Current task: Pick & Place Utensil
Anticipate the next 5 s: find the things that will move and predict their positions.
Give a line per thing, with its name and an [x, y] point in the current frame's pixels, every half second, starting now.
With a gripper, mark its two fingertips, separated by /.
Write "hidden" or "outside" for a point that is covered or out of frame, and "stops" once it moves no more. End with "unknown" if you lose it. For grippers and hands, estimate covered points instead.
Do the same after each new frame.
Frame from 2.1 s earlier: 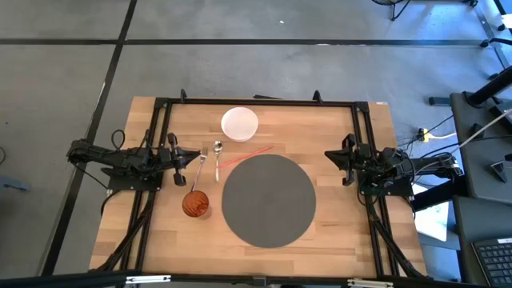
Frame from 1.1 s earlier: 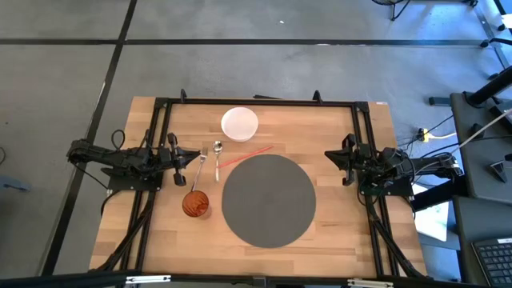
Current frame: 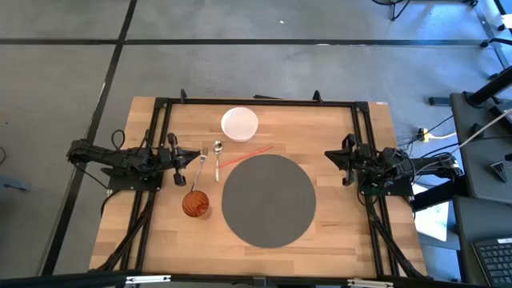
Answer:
robot's right gripper: [324, 154]/[325, 153] [325, 154]/[325, 153] [324, 154]/[325, 153] [324, 154]/[325, 153] [324, 154]/[325, 153] [326, 150]/[327, 149] [311, 144]/[312, 144] [265, 130]/[265, 129] [250, 133]/[249, 126] [247, 137]/[244, 126] [249, 138]/[247, 127]

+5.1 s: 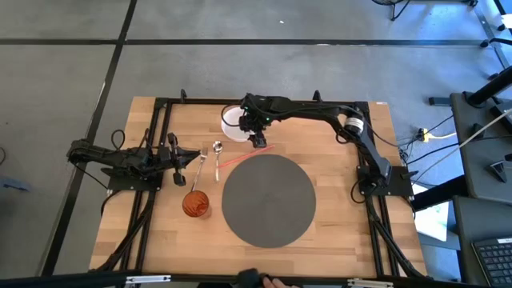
white bowl: [239, 124] [245, 126] [251, 128] [257, 138] [265, 162] [272, 185] [275, 191] [276, 193] stops
robot's right gripper: [249, 138]/[247, 127] [250, 136]/[250, 131] [255, 135]/[255, 135] [274, 172]/[274, 172] [284, 200]/[284, 200] [277, 210]/[277, 210] [279, 215]/[278, 212] [274, 213]/[270, 202] [303, 167]/[303, 166] [314, 167]/[314, 167] [314, 170]/[314, 170]

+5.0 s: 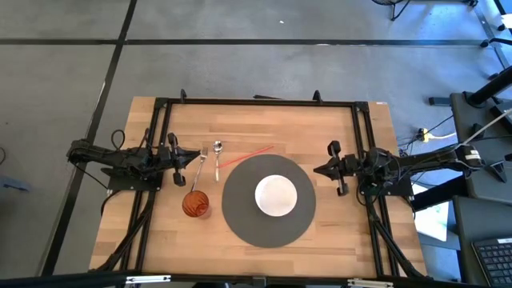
robot's left gripper: [200, 153]/[200, 153] [200, 153]/[200, 153] [200, 153]/[200, 153] [199, 155]/[199, 155] [197, 155]/[197, 155] [203, 155]/[203, 155] [198, 185]/[198, 186] [187, 220]/[187, 222] [189, 214]/[189, 228] [195, 210]/[193, 224] [196, 209]/[195, 223]

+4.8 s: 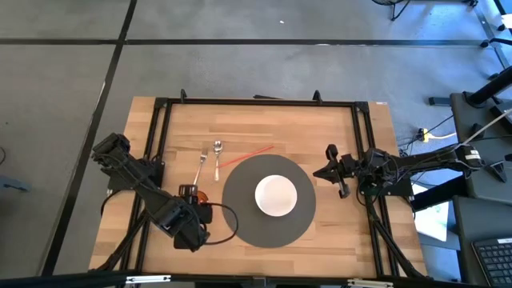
amber cup: [196, 204] [197, 203] [204, 201] [239, 190] [277, 163] hidden hidden [294, 155] [298, 156] stops
robot's left gripper: [196, 209]/[194, 223] [198, 209]/[198, 219] [201, 216]/[201, 216] [226, 206]/[226, 206] [269, 162]/[269, 162] [285, 163]/[285, 163] [280, 167]/[280, 167] [282, 168]/[282, 169] [287, 165]/[285, 168] [279, 161]/[277, 165] [239, 164]/[239, 164]

